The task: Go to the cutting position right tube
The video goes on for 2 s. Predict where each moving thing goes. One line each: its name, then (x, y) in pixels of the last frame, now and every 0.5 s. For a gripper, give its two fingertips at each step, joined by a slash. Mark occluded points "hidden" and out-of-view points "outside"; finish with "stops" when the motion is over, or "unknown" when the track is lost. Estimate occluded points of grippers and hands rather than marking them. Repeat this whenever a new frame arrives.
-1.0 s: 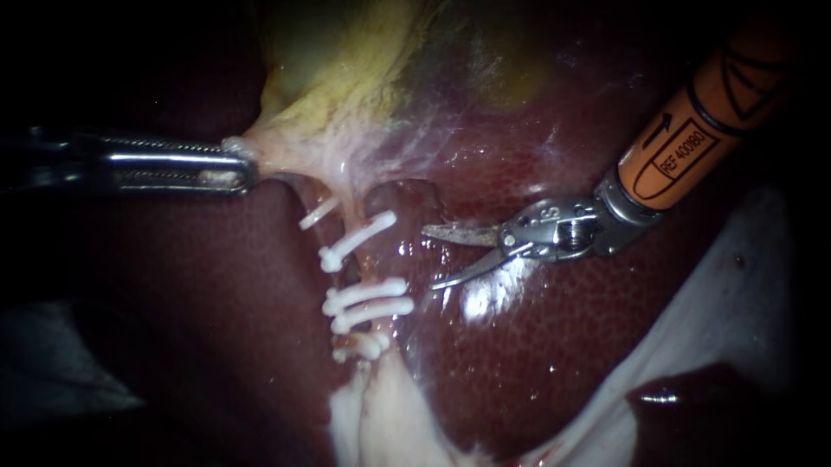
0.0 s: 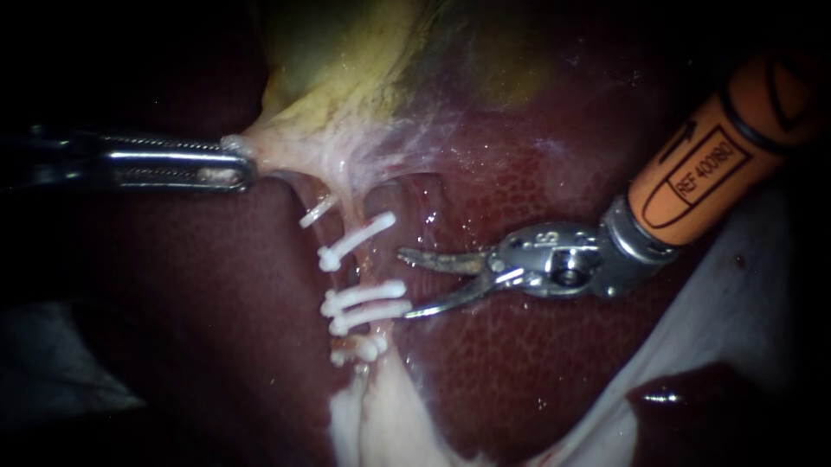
tissue tube with three white clips: (365, 272) (365, 274) (363, 277) (356, 282) (349, 284)
right gripper: (397, 252)/(403, 317) (365, 247)/(356, 308) (335, 264)/(346, 321) (287, 269)/(299, 323) (266, 269)/(278, 325)

